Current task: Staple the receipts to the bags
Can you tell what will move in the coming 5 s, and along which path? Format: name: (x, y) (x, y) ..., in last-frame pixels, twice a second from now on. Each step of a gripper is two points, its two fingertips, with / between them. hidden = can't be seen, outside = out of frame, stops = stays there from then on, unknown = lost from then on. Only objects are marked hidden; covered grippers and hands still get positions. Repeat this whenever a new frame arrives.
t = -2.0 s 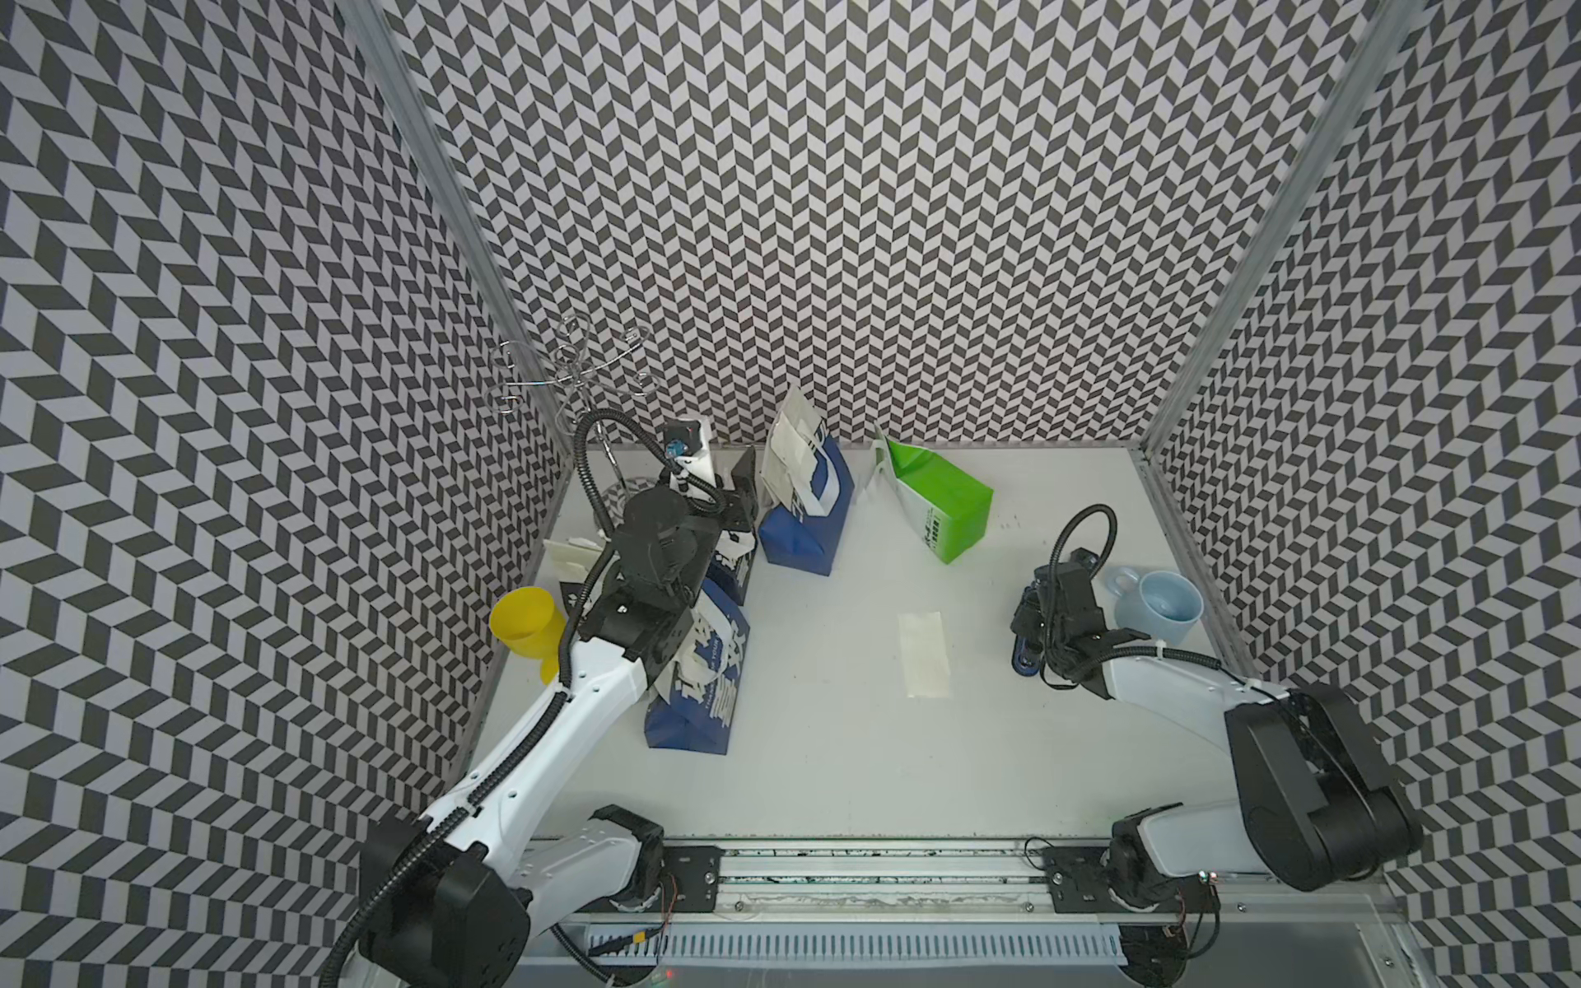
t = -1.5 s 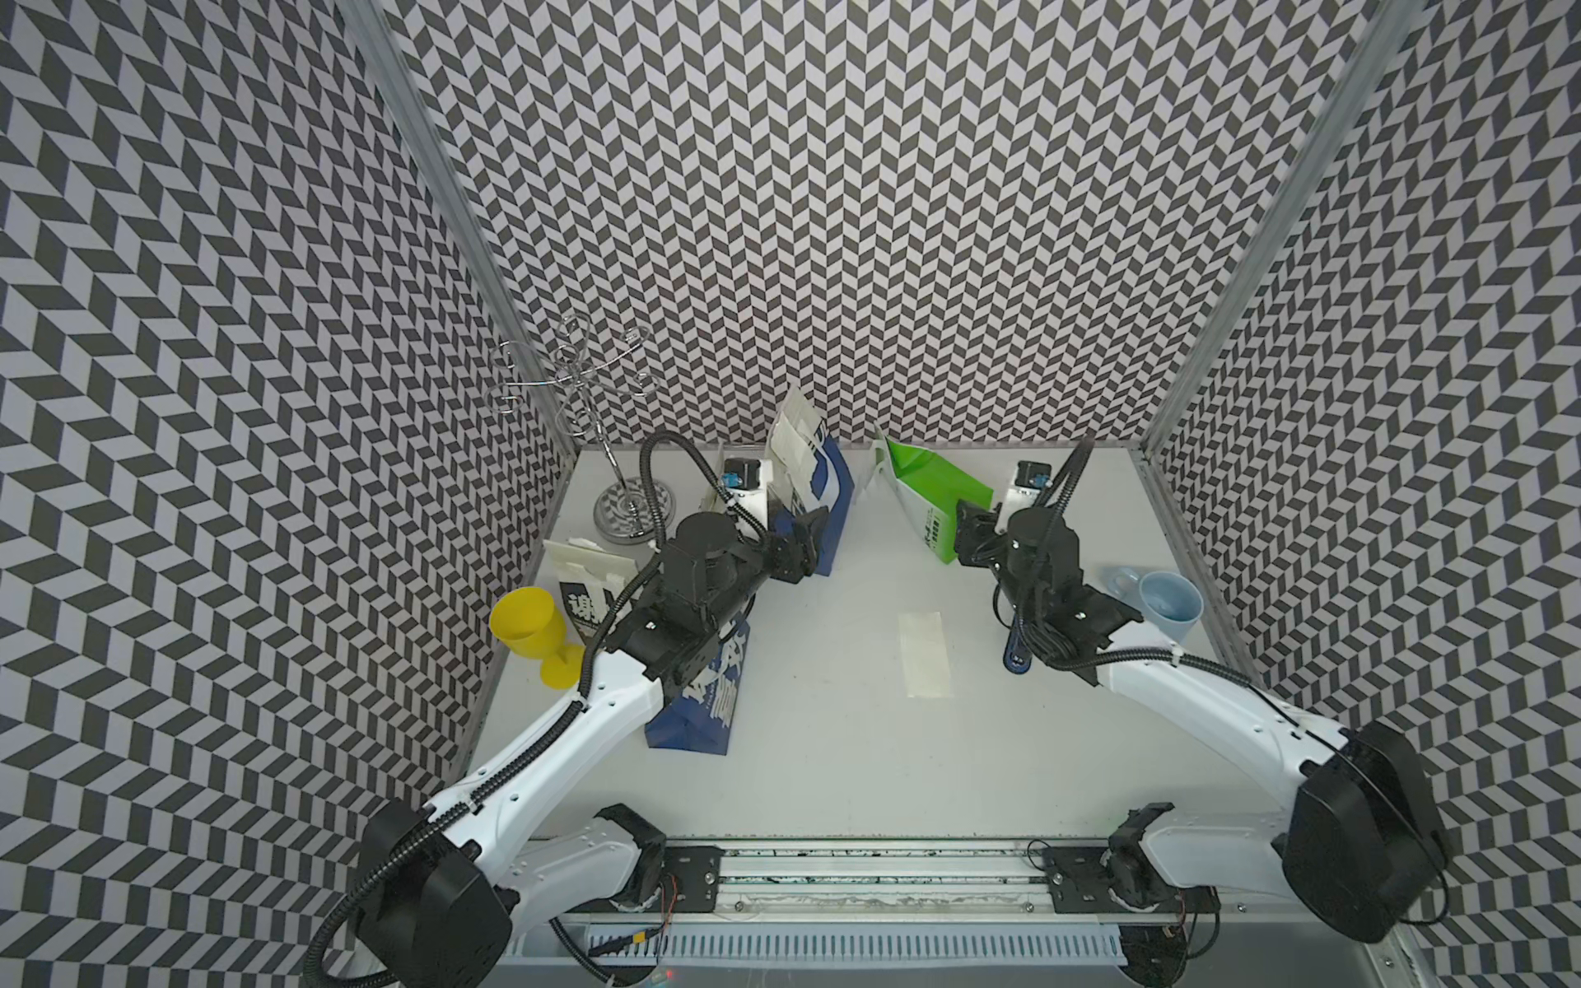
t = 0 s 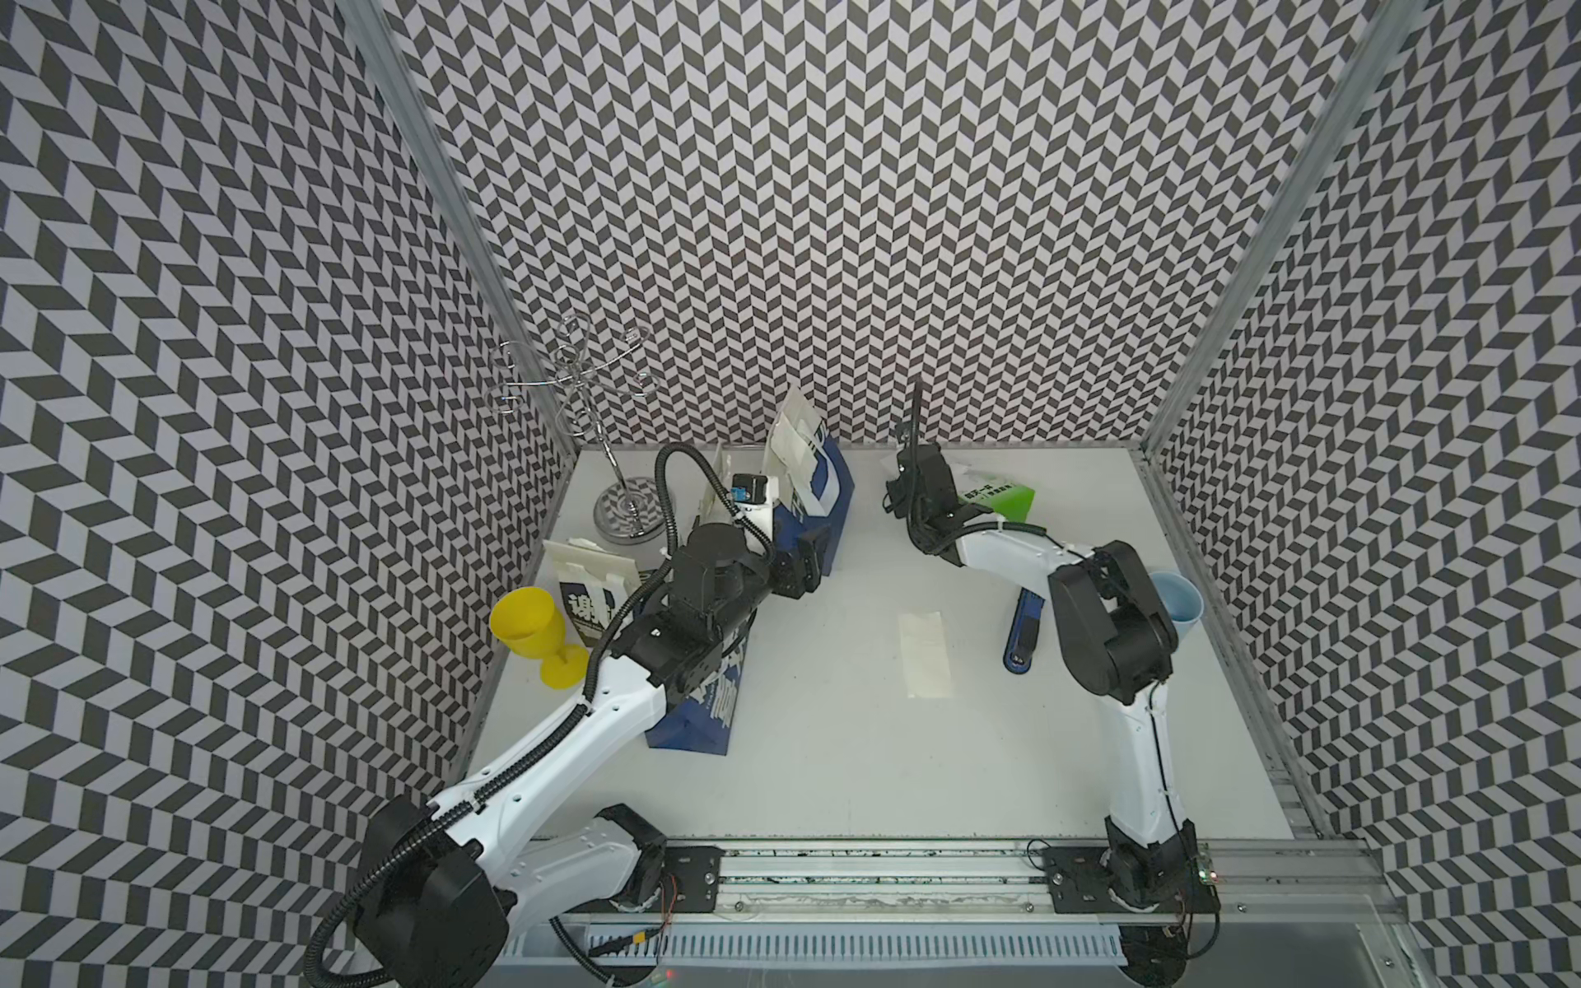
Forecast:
green and white bag: (968, 501) (954, 506) (968, 511) (949, 519) (946, 516) (929, 576) (934, 558) (909, 568) (891, 566) (854, 572) (826, 594)
robot's left gripper: (780, 521)/(826, 529) (782, 521)/(827, 529) (780, 521)/(826, 528) (781, 508)/(827, 516) (791, 471)/(833, 488) (818, 475)/(848, 514) (855, 478)/(885, 504) (871, 476)/(902, 494) (873, 481)/(875, 481) (832, 498)/(834, 499) (811, 521)/(812, 522)
robot's right gripper: (915, 467)/(915, 467) (905, 441)/(941, 425) (915, 482)/(941, 466) (933, 477)/(934, 477) (949, 468)/(949, 468) (926, 532)/(926, 532) (936, 513)/(937, 513) (910, 534)/(910, 534) (906, 550)/(926, 542) (958, 561)/(1000, 558) (914, 665)/(958, 653)

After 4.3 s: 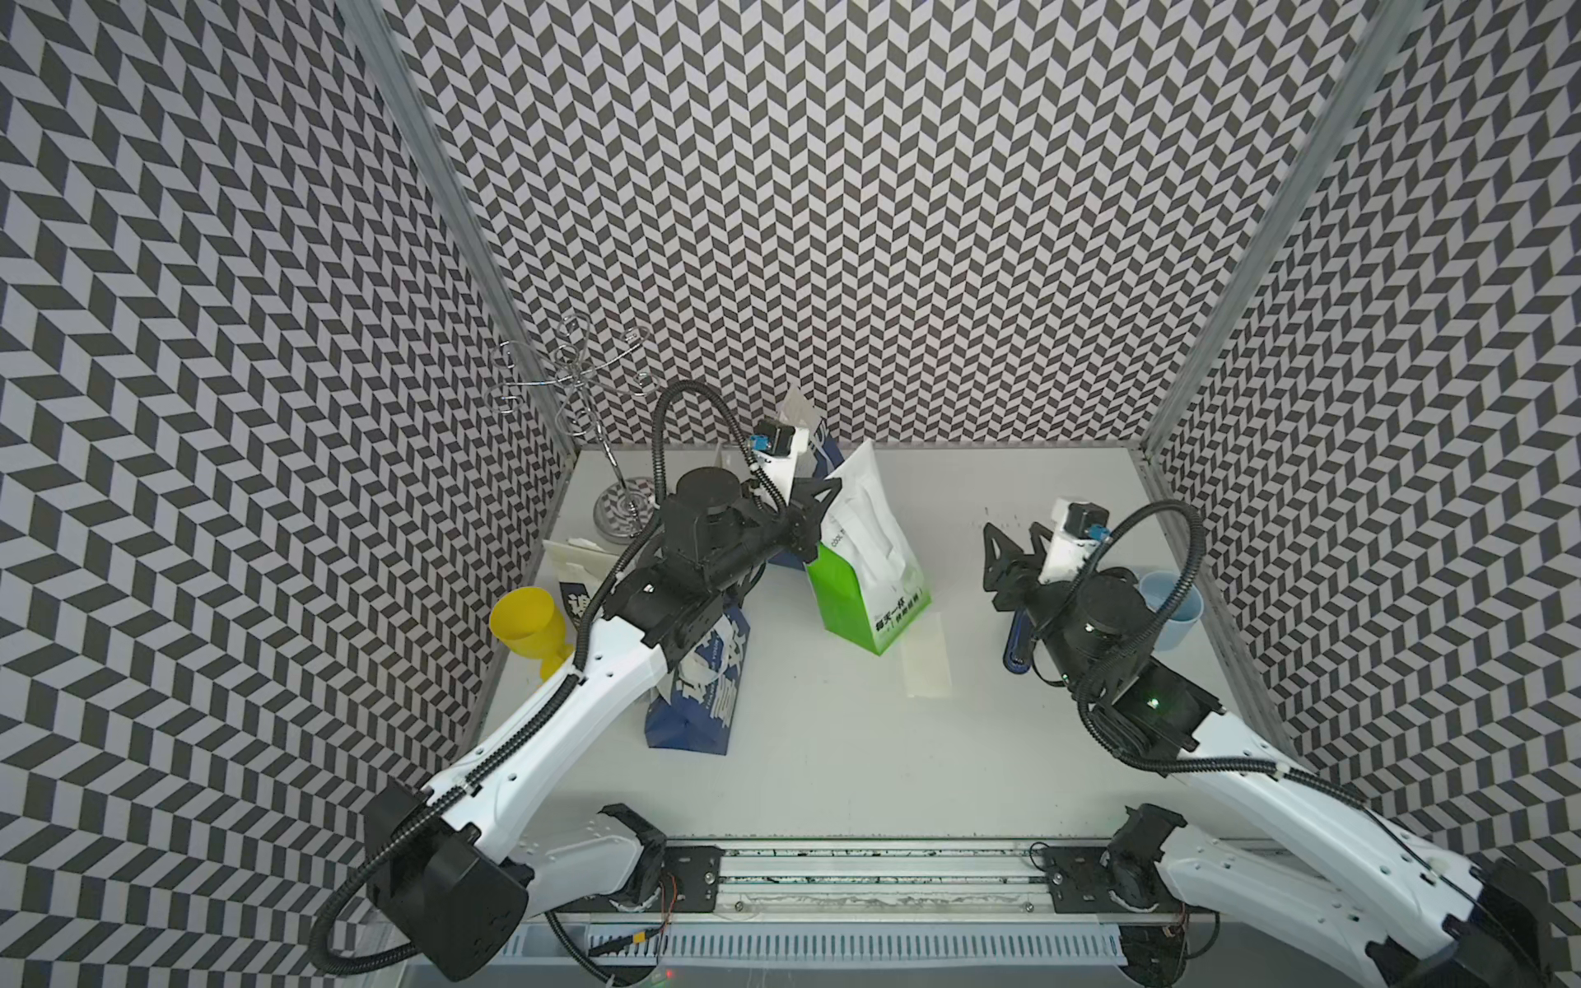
green and white bag: (867, 563) (836, 585) (835, 608) (844, 614) (867, 627) (876, 639) (877, 642) stops
white paper receipt: (924, 655) (924, 655) (924, 655) (924, 655) (922, 580) (887, 579) (868, 587) (871, 585) (874, 590) (874, 605) (876, 603)
robot's left gripper: (837, 481)/(838, 482) (824, 530)/(825, 531) (809, 529)/(811, 529) (821, 533)/(823, 534) (848, 552)/(849, 553) (842, 569)/(857, 582) (843, 573)/(860, 590) (843, 578)/(858, 594) (850, 581)/(864, 600) stops
robot's right gripper: (982, 528)/(1022, 526) (921, 647)/(965, 637) (904, 679)/(946, 663) (919, 659)/(919, 659) (935, 592)/(935, 592) (886, 614)/(886, 613) (875, 624)/(875, 624) (894, 605)/(894, 605) (880, 627)/(880, 626) (881, 630)/(881, 630) (889, 620)/(890, 620)

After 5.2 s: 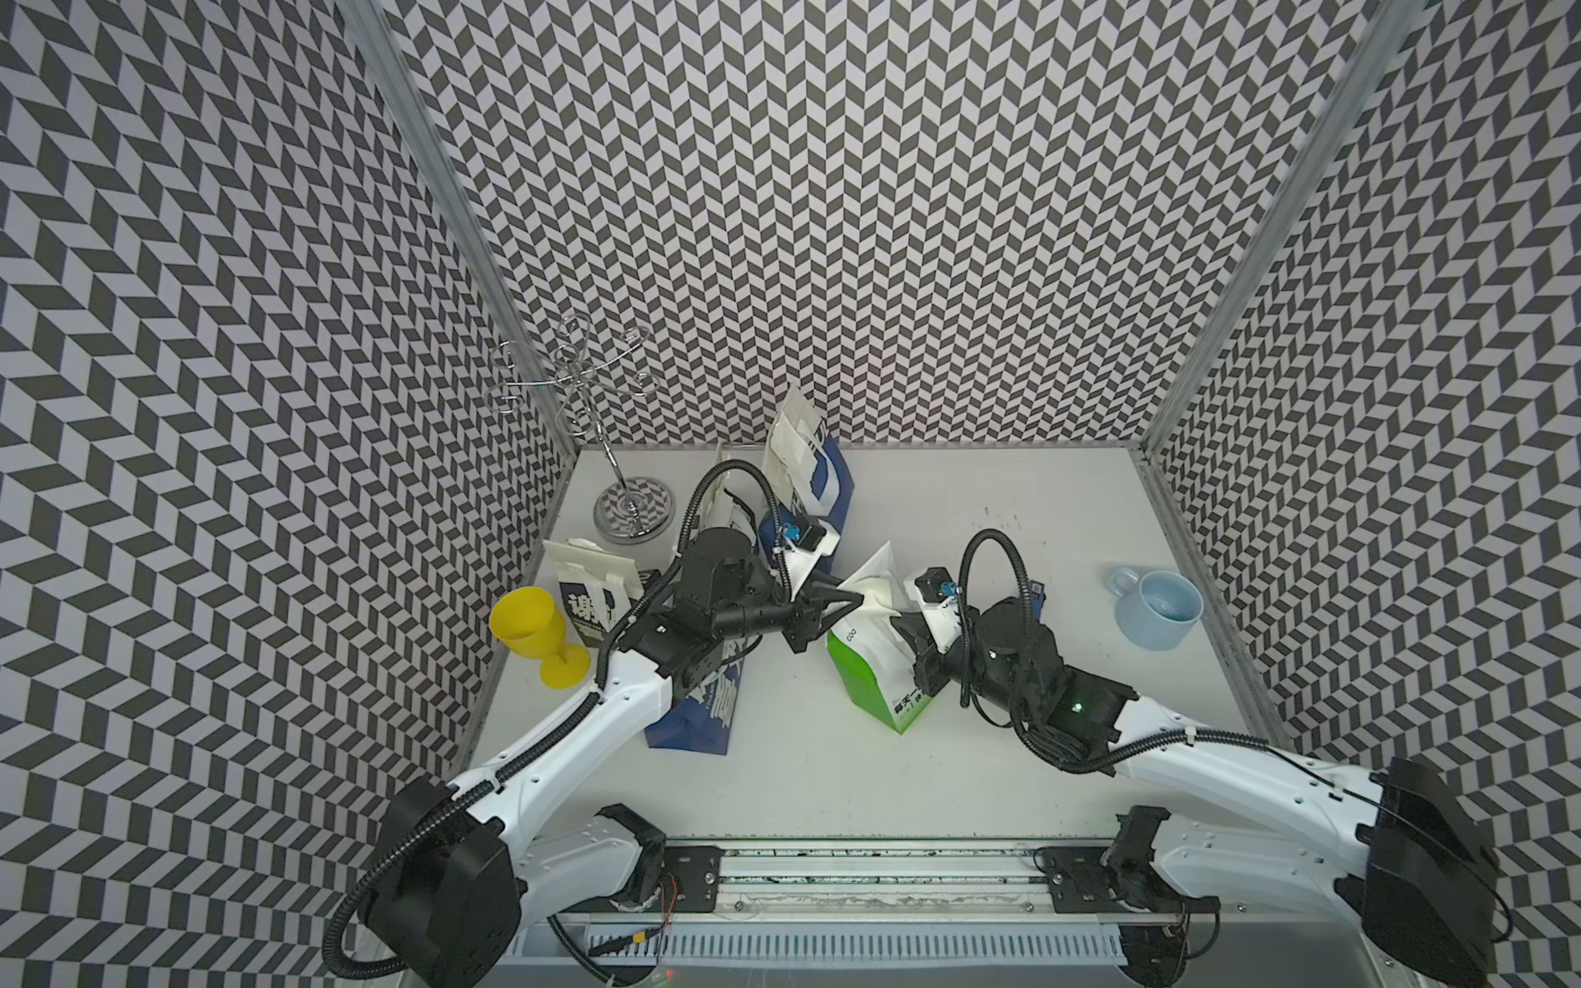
green and white bag: (884, 647) (885, 648) (892, 651) (905, 647) (909, 645) (908, 634) (917, 643) (924, 652) (934, 663) (948, 671) (949, 665)
white paper receipt: (877, 603) (877, 600) (881, 598) (890, 597) (893, 594) (900, 589) (906, 597) (912, 604) (921, 613) stops
blue stapler: (1023, 627) (1023, 627) (1023, 627) hidden hidden hidden (1023, 627) (1019, 608) (990, 554) (933, 495) (925, 494)
robot's left gripper: (853, 588)/(863, 600) (856, 586)/(862, 593) (857, 586)/(858, 587) (868, 576)/(869, 577) (874, 573)/(875, 574) (868, 567)/(870, 568) (884, 577)/(886, 578) (888, 582)/(890, 584) (898, 593)/(899, 595) (913, 586)/(914, 587) (921, 577)/(923, 578)
robot's right gripper: (891, 618)/(891, 618) (891, 617)/(892, 617) (893, 614)/(901, 608) (907, 590)/(943, 572) (890, 600)/(924, 588) (960, 564)/(1002, 567) (1016, 595)/(1055, 611) (1014, 618)/(1028, 624) (984, 523)/(996, 526) (920, 502)/(931, 501) (908, 510)/(921, 510)

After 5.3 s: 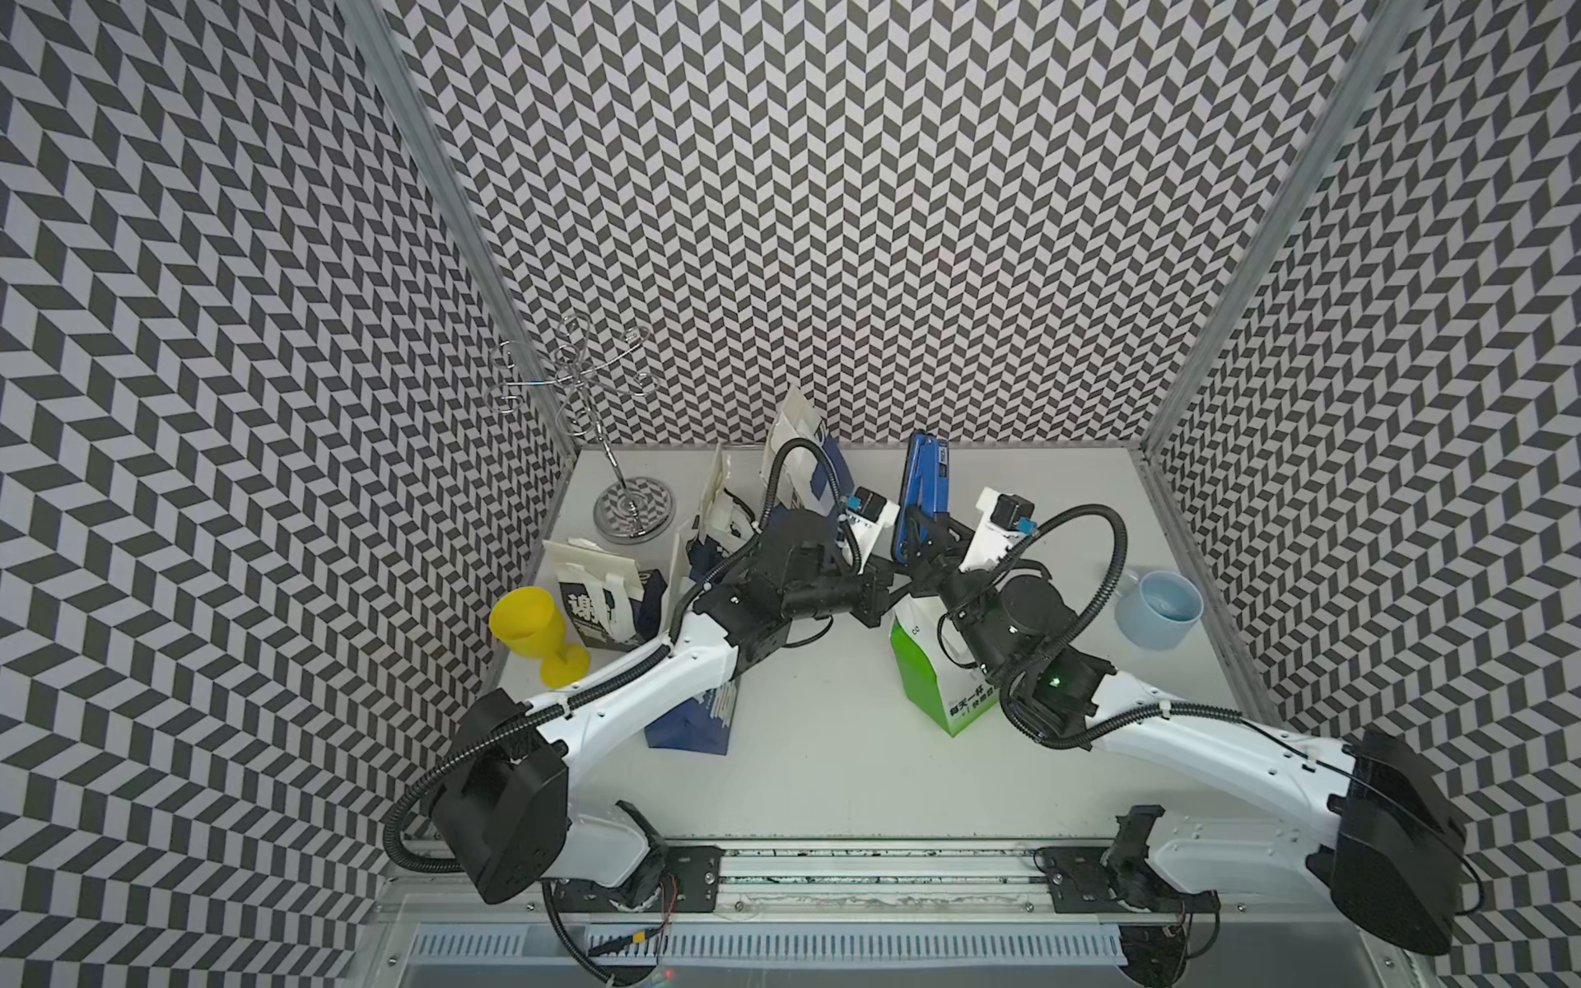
green and white bag: (949, 659) (951, 661) (956, 664) (954, 669) (957, 664) (928, 644) (909, 653) (908, 682) (909, 697) (914, 707) (916, 711)
white paper receipt: (931, 613) (933, 614) (936, 617) (934, 622) (926, 607) (909, 606) (898, 629) (895, 658) (896, 672) (899, 682) (903, 684)
blue stapler: (921, 496) (925, 498) (931, 501) (934, 511) (934, 533) (920, 552) (910, 595) (908, 635) (909, 651) stops
robot's left gripper: (922, 576)/(923, 577) (926, 573)/(927, 574) (922, 574)/(924, 575) (922, 580)/(923, 581) (908, 563)/(909, 564) (891, 574)/(892, 575) (889, 599)/(890, 602) (877, 637)/(878, 640) (879, 642)/(879, 644) (885, 654)/(885, 657) (887, 654)/(887, 657)
robot's right gripper: (908, 509)/(922, 509) (911, 507)/(926, 507) (918, 518)/(933, 516) (921, 527)/(936, 524) (916, 556)/(932, 552) (899, 586)/(929, 567) (941, 597)/(983, 556) (904, 707)/(915, 635) (903, 699)/(916, 627) (898, 704)/(905, 629) (885, 686)/(888, 653)

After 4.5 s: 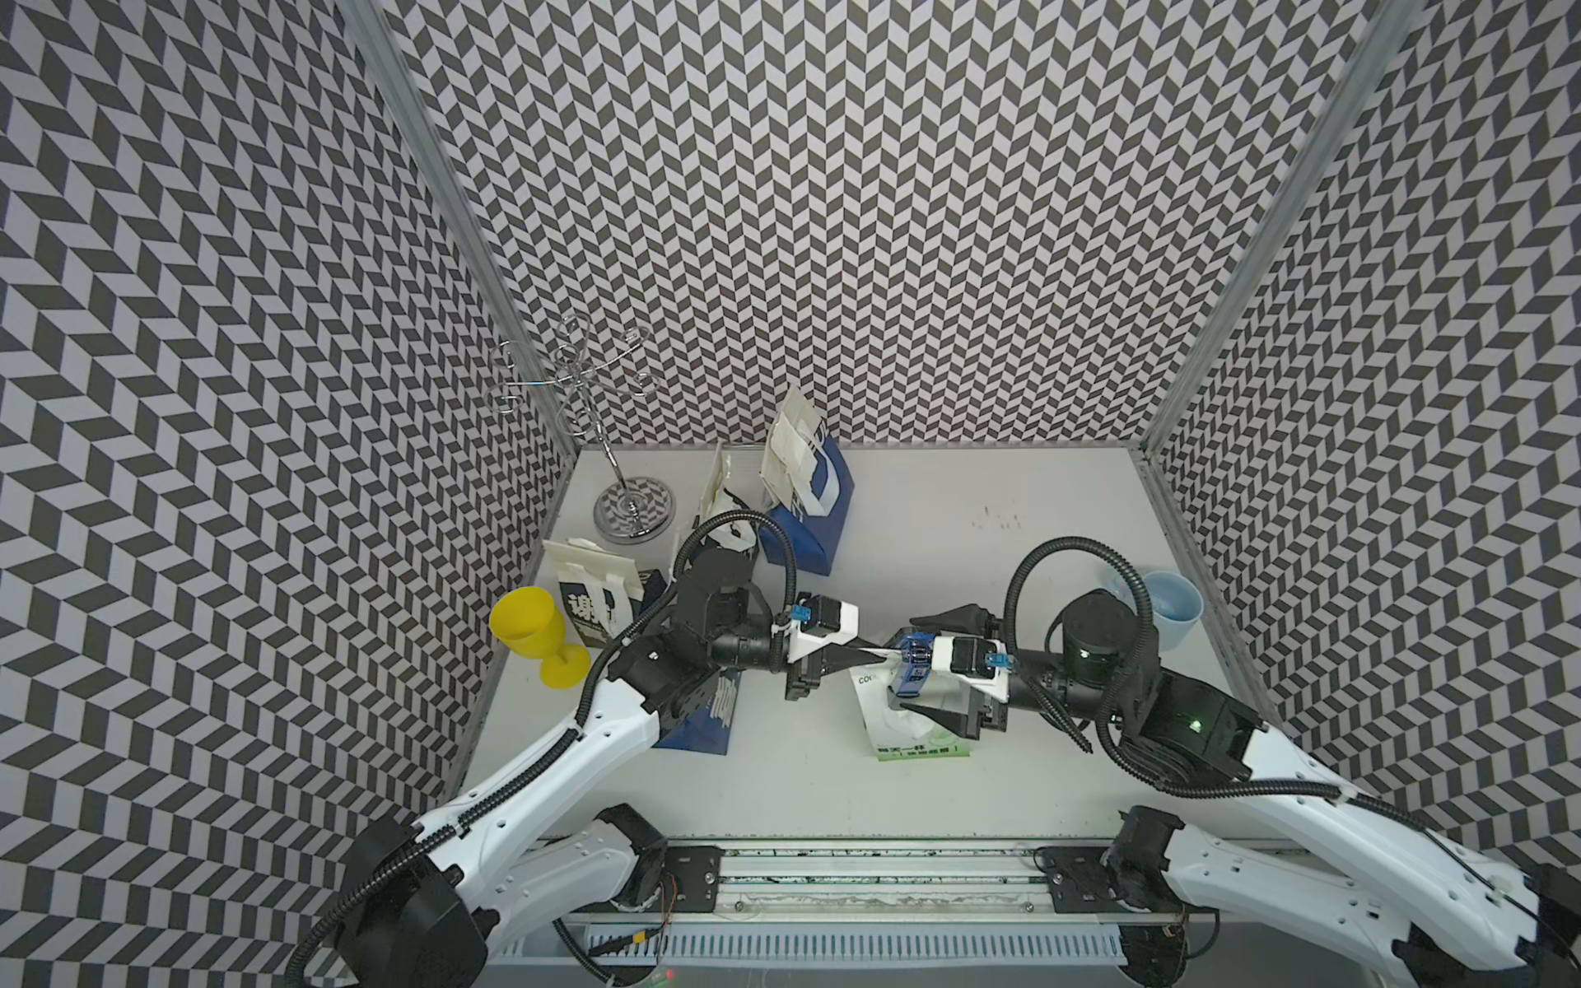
green and white bag: (914, 706) (916, 710) (912, 679) (906, 634) (913, 617) (914, 613) (904, 615) (911, 611) (920, 620) stops
white paper receipt: (899, 682) (903, 684) (902, 653) (900, 611) (907, 591) (910, 584) (903, 585) (909, 579) (917, 590) stops
blue stapler: (914, 662) (912, 660) (912, 622) (912, 572) (930, 532) (939, 523) (930, 550) stops
robot's left gripper: (885, 653)/(885, 656) (887, 656)/(887, 659) (875, 569)/(876, 571) (892, 573)/(894, 575) (886, 566)/(888, 568) (885, 567)/(886, 569) (877, 564)/(878, 566) (855, 545)/(896, 578) (768, 487)/(839, 520) (650, 500)/(724, 505) (572, 538)/(645, 521)
robot's right gripper: (901, 701)/(909, 626) (885, 686)/(888, 657) (920, 601)/(956, 563) (907, 593)/(923, 577) (909, 565)/(919, 559) (961, 530)/(971, 528) (1019, 551)/(1019, 551) (1031, 584)/(1033, 585) (1077, 581)/(1132, 616) (1070, 582)/(1135, 604) (1037, 548)/(1102, 559)

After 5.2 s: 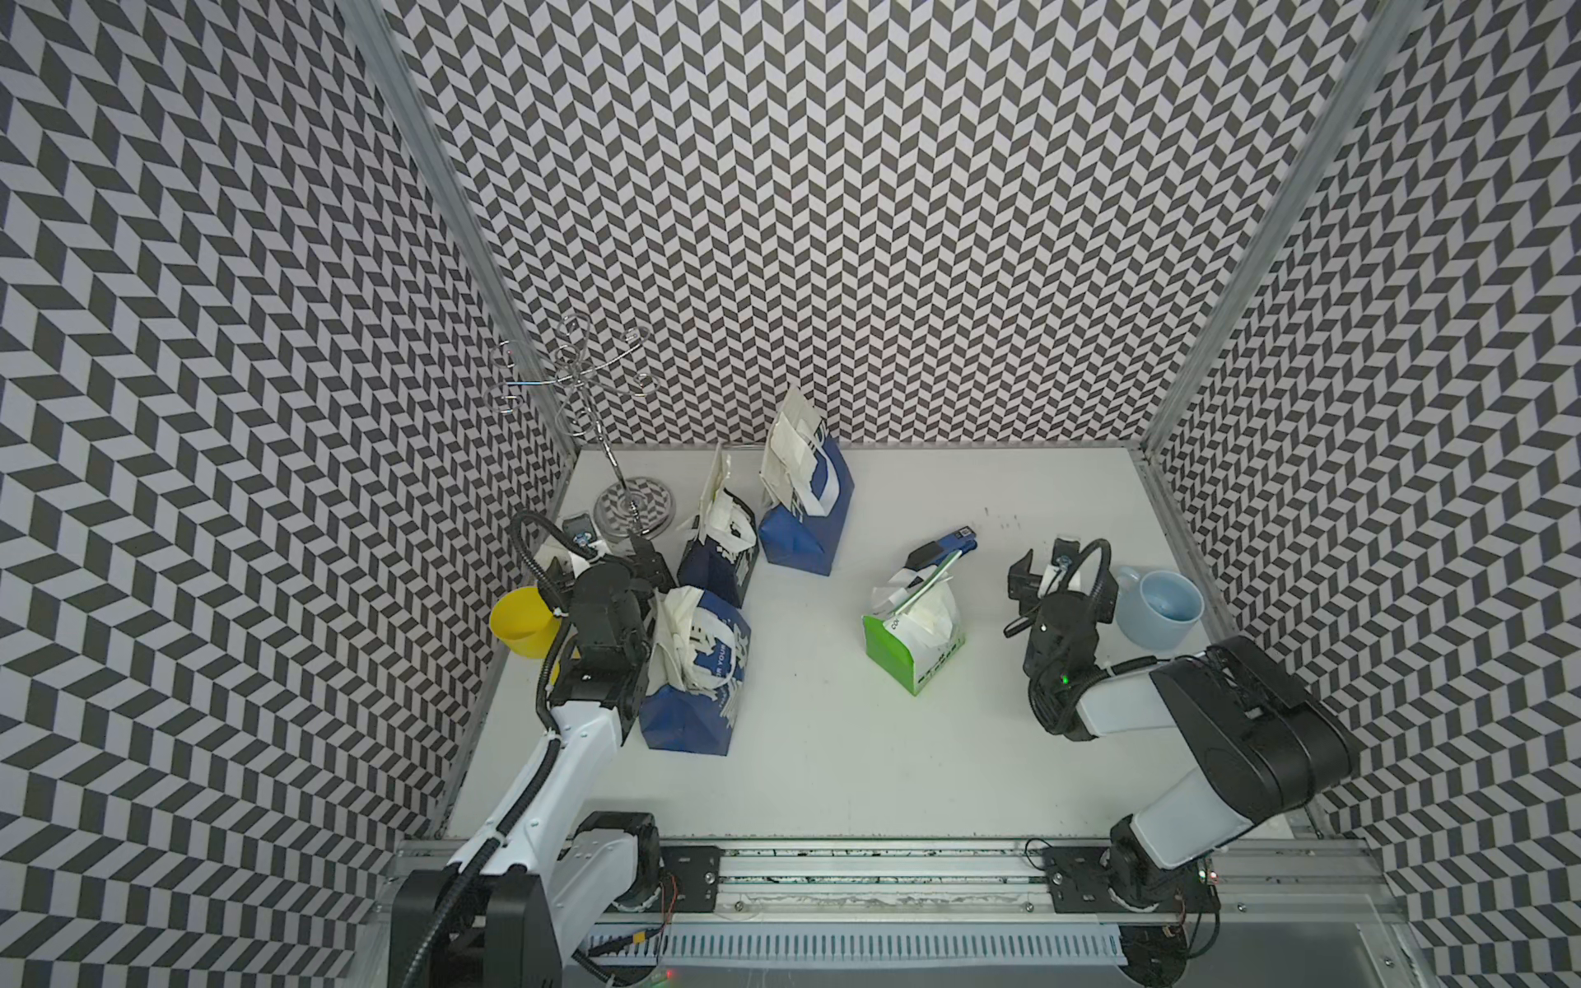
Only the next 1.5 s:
blue and white printed bag: (697, 672) (701, 678) (716, 689) (733, 684)
navy bag with white lettering: (605, 593) (630, 535) stops
robot's left gripper: (562, 559)/(630, 536) (604, 558)/(666, 549) (637, 559)/(698, 560) (627, 566)/(690, 559)
robot's right gripper: (1035, 552)/(1101, 562) (1074, 565)/(1141, 580) (1057, 562)/(1121, 571) (1055, 562)/(1119, 570)

